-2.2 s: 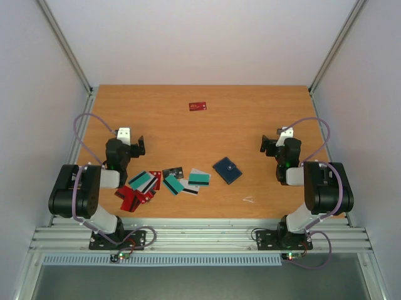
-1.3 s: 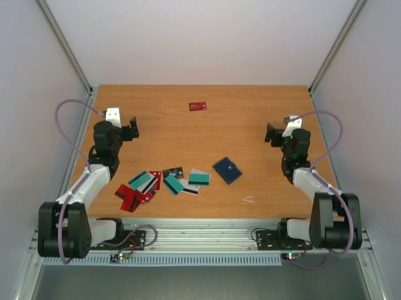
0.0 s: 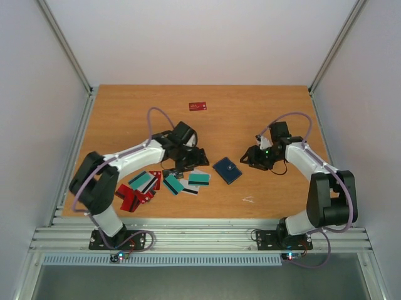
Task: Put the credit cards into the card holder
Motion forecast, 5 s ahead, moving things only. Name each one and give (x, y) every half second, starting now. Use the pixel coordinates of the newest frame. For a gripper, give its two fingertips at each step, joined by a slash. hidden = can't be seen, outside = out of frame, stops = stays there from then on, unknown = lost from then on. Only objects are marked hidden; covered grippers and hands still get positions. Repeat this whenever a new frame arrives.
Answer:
navy blue card holder: (227, 170) (228, 170) (230, 169) (231, 169) (231, 169) (232, 168) (231, 157) (230, 149) (230, 151) (229, 149) (227, 143)
robot's left gripper: (194, 168)/(209, 164) (211, 171)/(223, 167) (221, 158)/(233, 157) (213, 166)/(226, 165) (221, 169)/(228, 168) (225, 170)/(226, 170) (225, 155)/(226, 155) (221, 148)/(222, 148) (222, 150)/(223, 150) (215, 150)/(222, 147) (220, 138)/(221, 135)
robot's right gripper: (241, 161)/(249, 165) (238, 173)/(244, 176) (231, 179)/(237, 182) (236, 175)/(243, 178) (235, 177)/(238, 178) (233, 172)/(243, 176) (240, 155)/(253, 161) (237, 140)/(241, 145) (237, 138)/(238, 141) (235, 139)/(235, 139) (231, 129)/(231, 130)

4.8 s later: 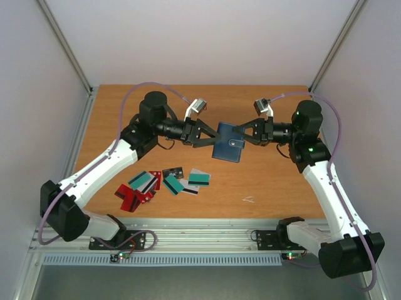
navy blue card holder: (228, 142) (224, 143) (219, 143) (216, 143) (219, 146) (218, 149) (218, 150) (218, 150) (213, 135) (219, 115) (226, 104)
robot's left gripper: (219, 140)/(220, 137) (222, 137)/(222, 137) (216, 137)/(217, 137) (213, 143)/(215, 143) (216, 143)/(217, 143) (216, 147)/(217, 147) (216, 147)/(217, 147) (215, 148)/(217, 148) (209, 139)/(210, 139) (214, 112)/(215, 111) (222, 101)/(222, 100)
robot's right gripper: (233, 130)/(233, 131) (231, 126)/(230, 129) (239, 123)/(246, 135) (228, 148)/(237, 151) (222, 149)/(230, 151) (221, 149)/(226, 150) (224, 150)/(225, 150) (236, 158)/(243, 159) (233, 148)/(244, 151) (228, 120)/(237, 127) (238, 108)/(244, 115)

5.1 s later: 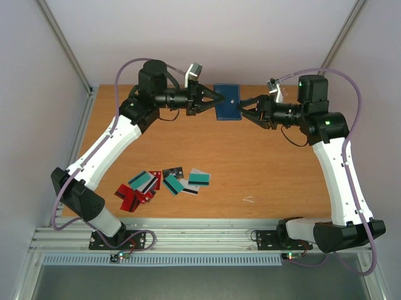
robot's left gripper: (223, 100)/(223, 99) (225, 97)/(225, 96) (226, 96)/(226, 95) (226, 95)/(226, 94) (227, 95)/(227, 94) (227, 96)/(227, 95) (227, 96)/(227, 95) (227, 97)/(227, 96) (227, 97)/(227, 96) (229, 98)/(229, 97) (230, 104)/(231, 100)
robot's right gripper: (239, 107)/(243, 113) (246, 102)/(249, 107) (242, 99)/(243, 103) (244, 95)/(243, 99) (247, 94)/(246, 98) (248, 95)/(247, 100) (249, 96)/(249, 100) (248, 97)/(248, 101) (247, 99)/(246, 103) (245, 101)/(244, 103) (243, 108)/(243, 109)

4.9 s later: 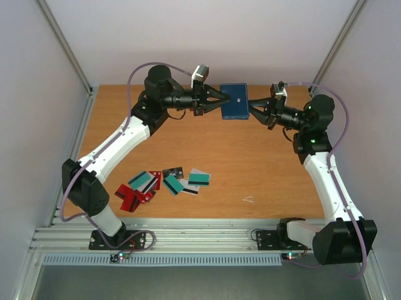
navy blue card holder: (234, 101) (232, 124) (221, 145) (222, 147) (223, 146) (221, 145) (218, 147) (218, 150) (215, 153) stops
robot's left gripper: (229, 100)/(229, 99) (213, 122)/(220, 109) (192, 140)/(208, 133) (198, 141)/(217, 138) (206, 141)/(225, 139) (207, 141)/(219, 140) (212, 142)/(213, 142) (212, 144)/(213, 144) (209, 145)/(209, 145) (206, 146)/(207, 146) (205, 147)/(206, 147)
robot's right gripper: (244, 104)/(244, 105) (243, 123)/(243, 123) (229, 142)/(230, 142) (228, 142)/(229, 142) (229, 140)/(230, 140) (229, 138)/(230, 138) (229, 143)/(230, 144) (232, 148)/(238, 151) (222, 147)/(227, 152) (220, 150)/(224, 155) (220, 151)/(224, 156)

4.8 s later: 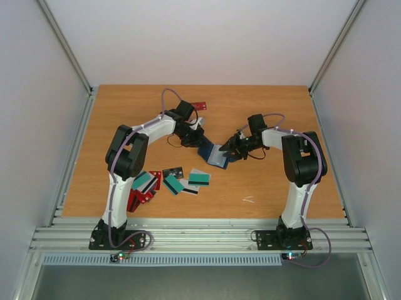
robot's left gripper: (206, 146)/(206, 146) (205, 148)/(206, 148) (205, 148)/(206, 148) (205, 148)/(206, 148) (207, 149)/(207, 149) (198, 153)/(205, 150) (184, 147)/(197, 145) (170, 167)/(184, 167) (155, 179)/(172, 178) (134, 194)/(152, 187) (136, 201)/(154, 190)
robot's right gripper: (220, 150)/(224, 155) (220, 151)/(225, 156) (218, 150)/(222, 155) (211, 145)/(215, 150) (206, 141)/(209, 146) (206, 145)/(210, 150) (206, 146)/(210, 151) (204, 145)/(209, 150) (205, 141)/(210, 146) (205, 138)/(211, 142) (208, 143)/(214, 147)

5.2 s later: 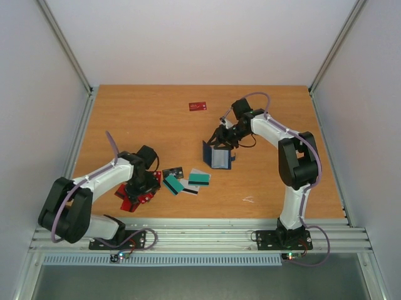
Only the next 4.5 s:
red card with black stripe: (130, 202) (130, 202) (130, 202) (131, 202) (132, 202) (132, 202) (147, 211) (157, 216) (162, 216) (165, 217)
red card with black stripe: (125, 193) (125, 193) (125, 193) (125, 193) (125, 193) (125, 193) (140, 201) (152, 205) (158, 207) (163, 208)
red credit card: (143, 194) hidden hidden hidden (150, 193) (150, 193) (167, 203) (178, 208) (183, 208) (187, 208)
red credit card: (154, 180) (155, 180) (155, 179) hidden (154, 180) (154, 180) (170, 191) (181, 195) (184, 194) (187, 193)
teal card with black stripe: hidden hidden hidden hidden (140, 181) (140, 181) (157, 191) (168, 195) (173, 194) (177, 193)
white card with black stripe: hidden hidden hidden hidden (147, 184) (147, 184) (164, 194) (175, 198) (180, 198) (184, 197)
black credit card: (173, 173) (173, 173) (173, 173) (173, 173) (173, 173) (173, 173) (180, 172) (184, 171) stops
teal card with black stripe: (173, 184) (173, 184) (173, 184) (173, 184) (173, 184) (173, 184) (189, 191) (199, 194) (203, 194) (206, 194)
white card with black stripe: (189, 187) (189, 187) (189, 187) (189, 187) (189, 187) (189, 187) (195, 188) (199, 188) (201, 188) (202, 188)
robot's left gripper: (138, 200)/(155, 190) (140, 201)/(154, 192) (142, 202)/(151, 196) (165, 202)/(177, 198) (143, 183)/(165, 178) (135, 185)/(157, 177) (150, 193)/(172, 189) (170, 200)/(193, 195) (171, 189)/(193, 182) (142, 224)/(162, 213)
robot's right gripper: (208, 144)/(214, 148) (209, 146)/(215, 150) (210, 145)/(216, 149) (212, 151)/(218, 155) (213, 152)/(219, 155) (215, 155)/(221, 159) (215, 155)/(221, 159) (216, 155)/(222, 158) (215, 160)/(222, 163) (199, 187)/(207, 189)

